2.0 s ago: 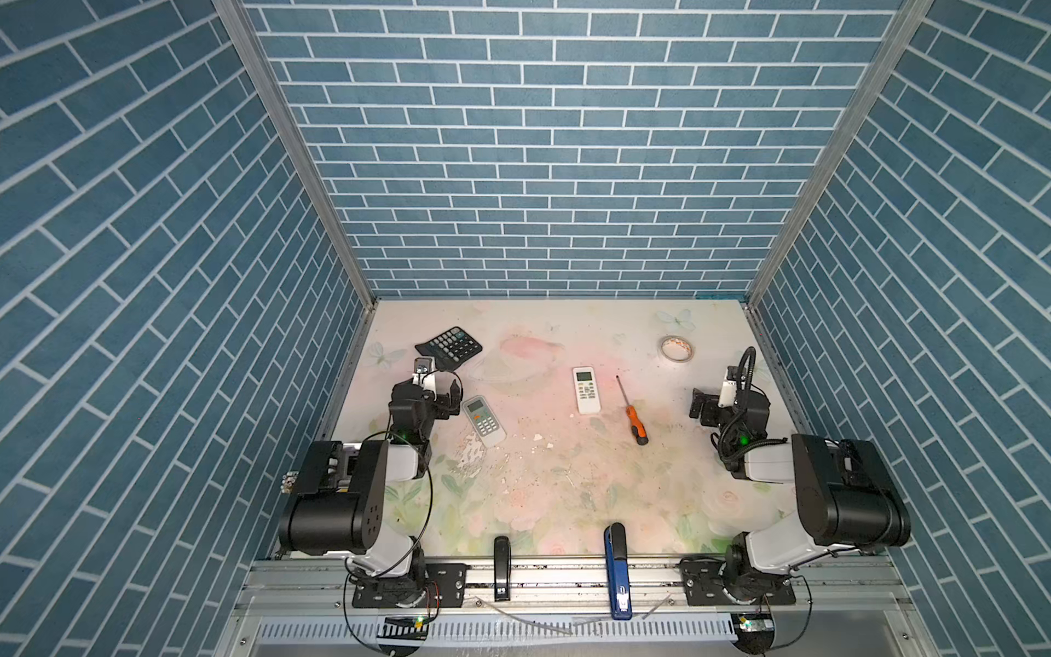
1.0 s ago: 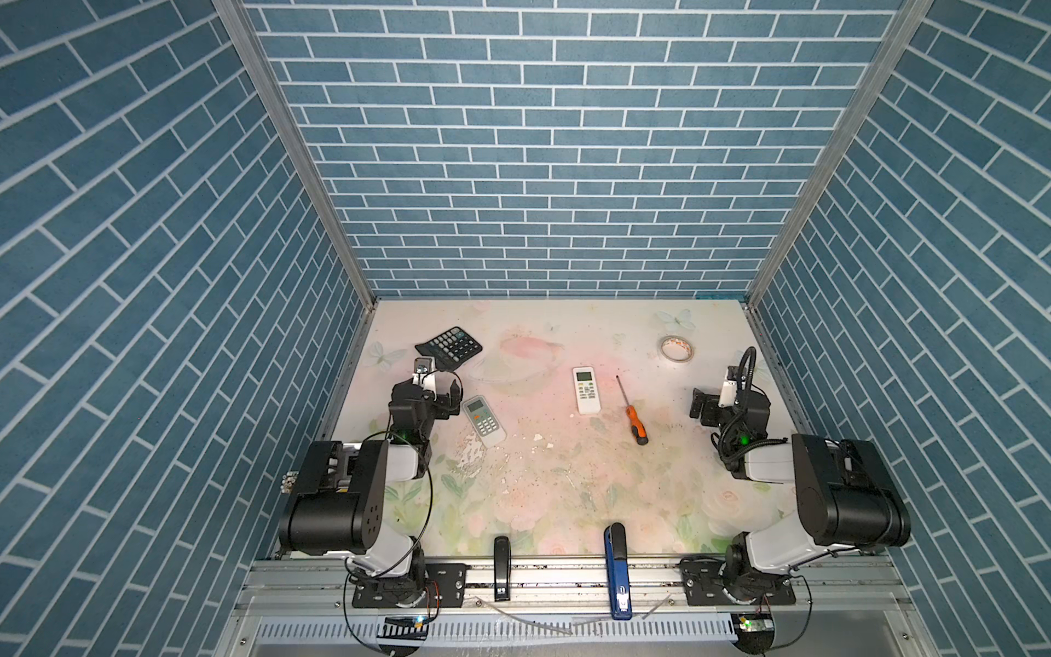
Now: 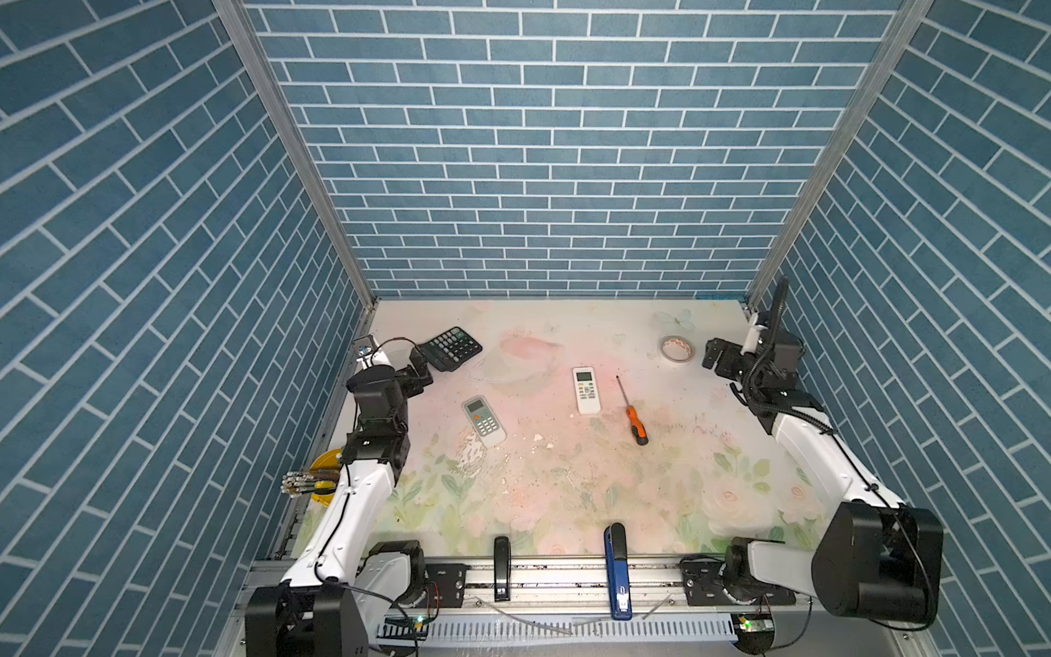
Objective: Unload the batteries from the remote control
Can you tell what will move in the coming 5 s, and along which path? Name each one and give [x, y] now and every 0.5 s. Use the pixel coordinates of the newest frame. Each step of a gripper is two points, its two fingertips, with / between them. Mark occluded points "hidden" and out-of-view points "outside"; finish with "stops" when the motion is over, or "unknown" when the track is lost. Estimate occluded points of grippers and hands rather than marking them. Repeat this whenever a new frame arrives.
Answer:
white remote control: [586, 389] [586, 389] [586, 389] [586, 389] [586, 389] [585, 386] [579, 371] [575, 369] [573, 370] [573, 367] [578, 344]
robot's left gripper: [372, 367]/[416, 351] [403, 404]/[442, 387] [407, 422]/[445, 402] [416, 421]/[455, 402] [423, 421]/[461, 402] [455, 407]/[492, 390] [512, 387]/[542, 371] [546, 363]/[564, 352] [561, 357]/[568, 352] [565, 348]/[568, 345] [564, 324]/[566, 321]
robot's right gripper: [707, 344]/[747, 356] [612, 375]/[646, 372] [575, 393]/[607, 389] [576, 402]/[605, 398] [579, 403]/[599, 400] [577, 400]/[597, 397] [576, 388]/[595, 383] [571, 390]/[590, 384] [569, 390]/[587, 384] [568, 387]/[586, 380] [577, 374]/[603, 370]

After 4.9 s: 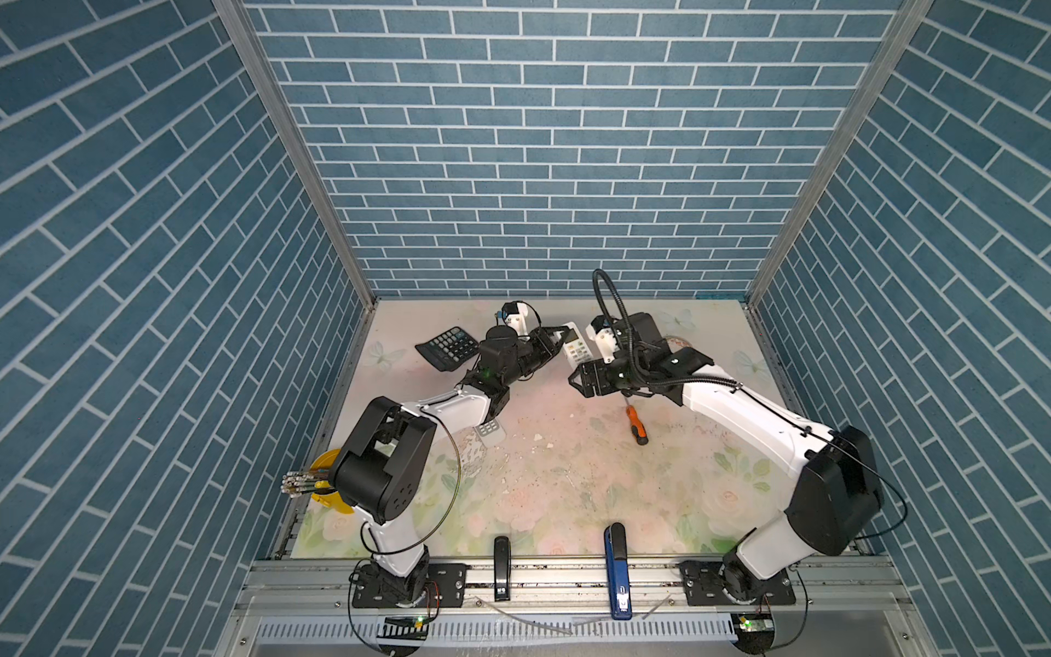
white remote control: [578, 348] [580, 325] [580, 320] [579, 316] [578, 317] [579, 324] [594, 340] [595, 352] [586, 365] [576, 368] [573, 366]
robot's left gripper: [564, 331]/[567, 328] [560, 306]/[561, 303] [560, 301]/[560, 299] [561, 300]/[561, 297] [559, 297]/[559, 295] [559, 306]/[561, 298] [536, 332]/[546, 308] [542, 358]/[557, 326] [556, 366]/[573, 335] [567, 362]/[577, 342] [571, 355]/[574, 349]
robot's right gripper: [571, 380]/[598, 373] [586, 344]/[601, 349] [580, 327]/[586, 332] [581, 324]/[584, 328] [580, 321]/[582, 323] [583, 330]/[585, 331] [601, 346]/[605, 345] [602, 359]/[606, 353] [595, 366]/[599, 360] [586, 374]/[589, 367] [586, 370]/[589, 363]

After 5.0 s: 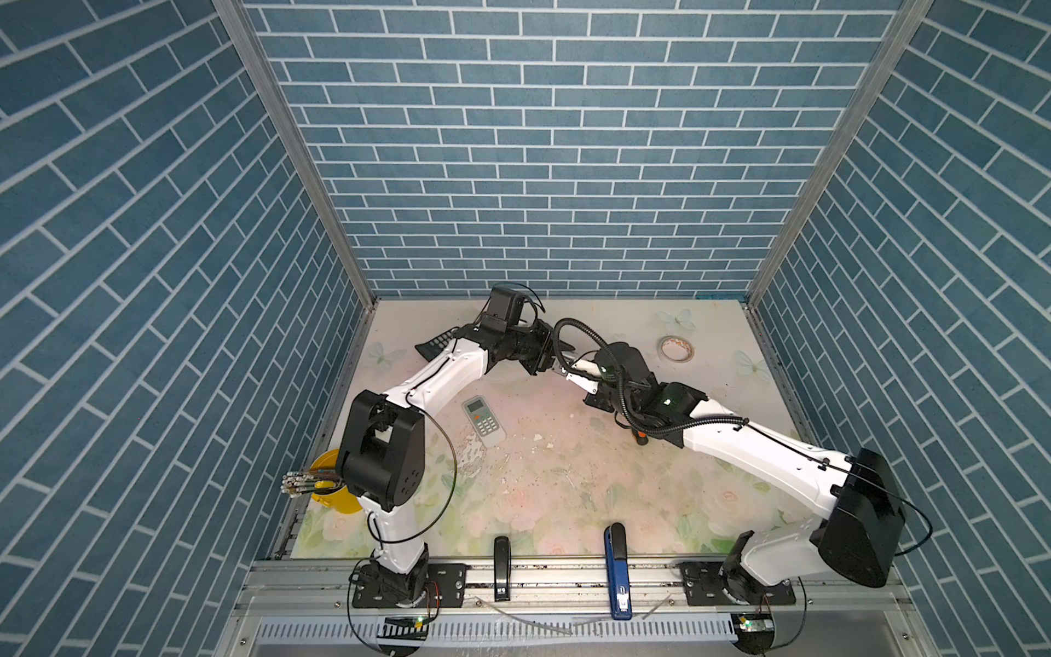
white remote control: [573, 366] [570, 366] [568, 364] [569, 350] [570, 339] [570, 332] stops
robot's left gripper: [571, 355]/[574, 349] [571, 355]/[574, 349] [572, 345]/[575, 339] [556, 335]/[557, 330] [557, 328]/[558, 324] [556, 317]/[557, 314] stops
robot's right gripper: [586, 370]/[589, 363] [583, 375]/[589, 362] [579, 385]/[601, 346] [606, 374]/[642, 353] [594, 345]/[612, 353] [587, 337]/[601, 349] [585, 335]/[596, 346] stops

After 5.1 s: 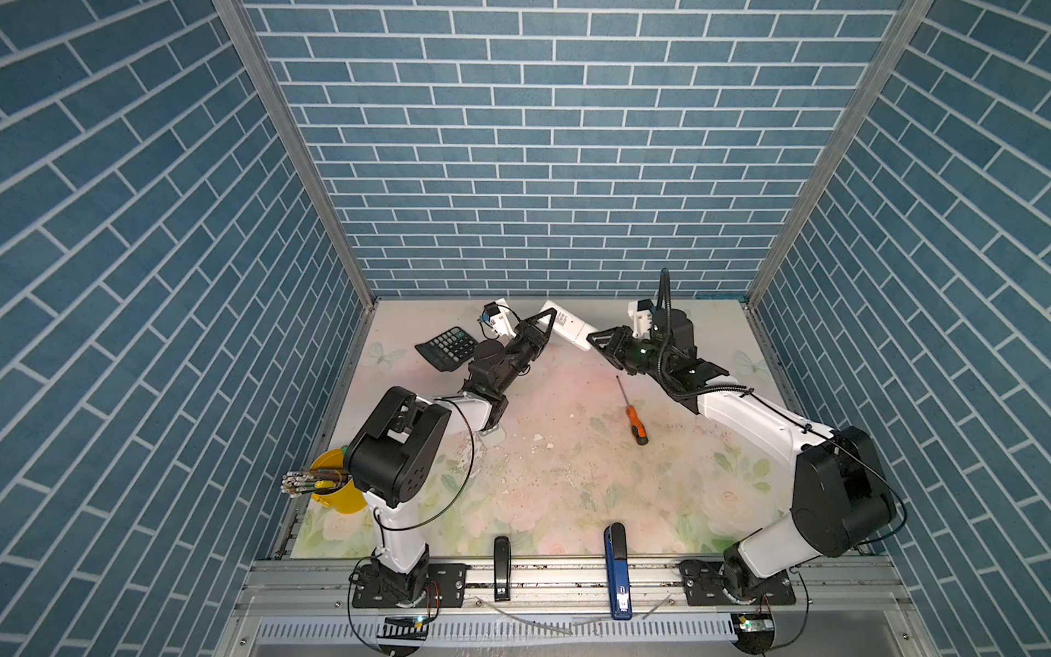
white remote control: [568, 325] [568, 325] [568, 325] [567, 324] [567, 328] [564, 337] [558, 355] [577, 396] [578, 415] [575, 429] [573, 436]
white battery cover: [586, 338] [586, 338] [586, 340] [586, 337] [588, 340] hidden hidden hidden [693, 412] stops
robot's left gripper: [553, 313]/[554, 310] [553, 313]/[554, 310] [553, 314]/[554, 311] [552, 312]/[553, 309] [553, 316]/[554, 313] [547, 315]/[548, 313] [546, 344]/[548, 341] [565, 386]/[568, 383] [567, 406]/[571, 404] [565, 418]/[569, 416] [560, 425]/[565, 422]
robot's right gripper: [588, 337]/[592, 342] [588, 336]/[592, 341] [587, 335]/[592, 340] [586, 332]/[590, 337] [584, 332]/[585, 334] [607, 324]/[608, 325] [658, 368]/[660, 369] [682, 401]/[685, 402] [689, 406]/[692, 407] [681, 401]/[694, 404] [682, 388]/[696, 392]

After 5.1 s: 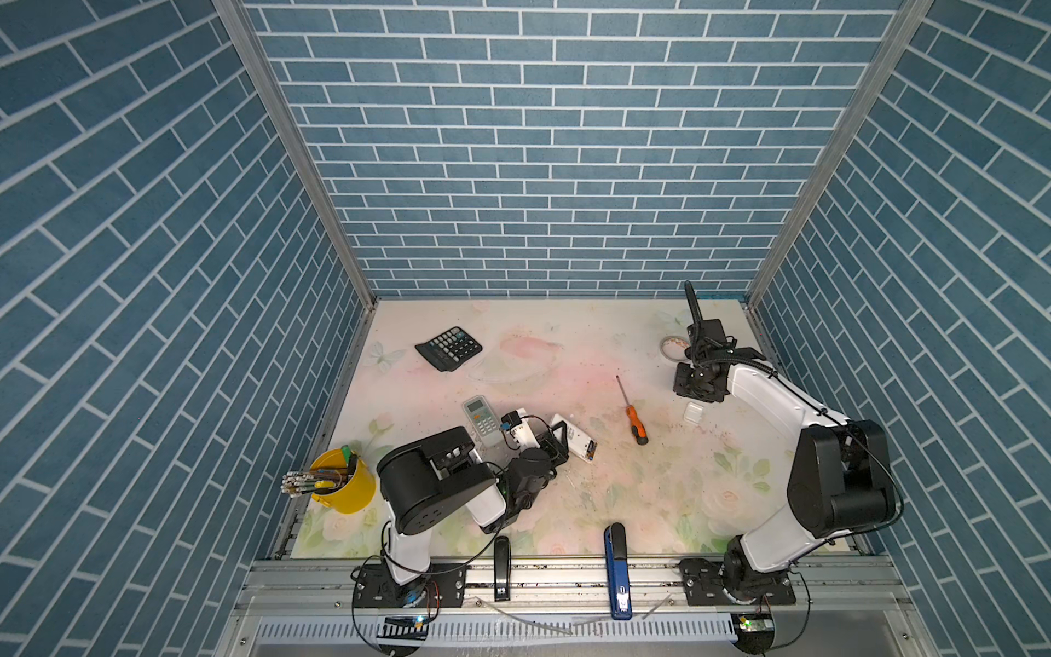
orange-handled screwdriver: [632, 412] [632, 412] [632, 412] [632, 412] [632, 412] [632, 412] [632, 412] [632, 412] [632, 412] [622, 401] [612, 388]
robot's left gripper: [558, 428]/[564, 424] [550, 430]/[562, 423] [541, 435]/[556, 428] [543, 422]/[559, 416] [576, 404]/[580, 404] [564, 430]/[567, 430] [557, 444]/[561, 445] [553, 439]/[563, 439] [547, 408]/[560, 407] [569, 398]/[584, 393] [605, 381]/[617, 375]
robot's right gripper: [682, 388]/[695, 391] [682, 383]/[696, 387] [680, 382]/[694, 385] [669, 387]/[682, 389] [661, 408]/[671, 408] [663, 411]/[672, 412] [657, 414]/[671, 415] [640, 425]/[656, 425] [631, 438]/[648, 437] [626, 428]/[636, 426] [616, 418]/[626, 416]

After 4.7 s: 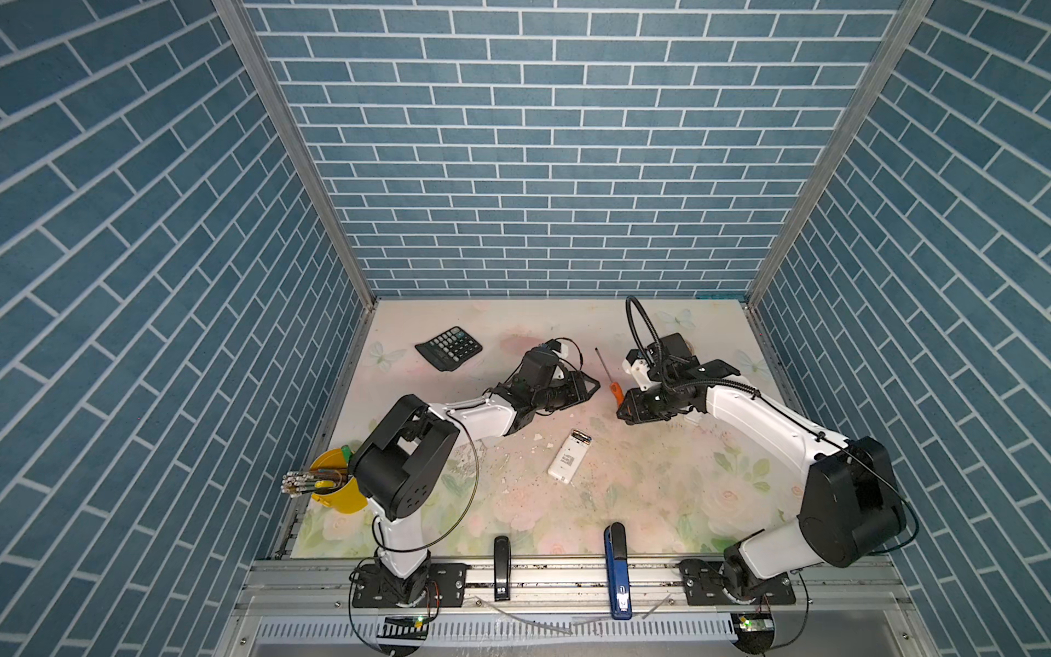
orange-handled screwdriver: [614, 386] [611, 389] [611, 368] [611, 348] [611, 327] [612, 324] [613, 323] [614, 322] [613, 327] [629, 334] [645, 366]
robot's left gripper: [586, 390]/[600, 385] [609, 384]/[620, 379] [616, 382]/[621, 379] [611, 349]/[615, 345] [615, 324]/[617, 318] [617, 321]/[619, 316] [620, 321]/[622, 315] [622, 320]/[624, 315] [621, 323]/[622, 318] [613, 339]/[617, 330] [572, 356]/[580, 347]
robot's right gripper: [619, 416]/[628, 414] [616, 417]/[625, 416] [615, 415]/[624, 413] [620, 382]/[639, 381] [622, 357]/[641, 357] [616, 342]/[632, 342] [615, 333]/[628, 333] [615, 333]/[623, 332] [614, 335]/[622, 335] [623, 347]/[631, 347] [648, 387]/[657, 388]

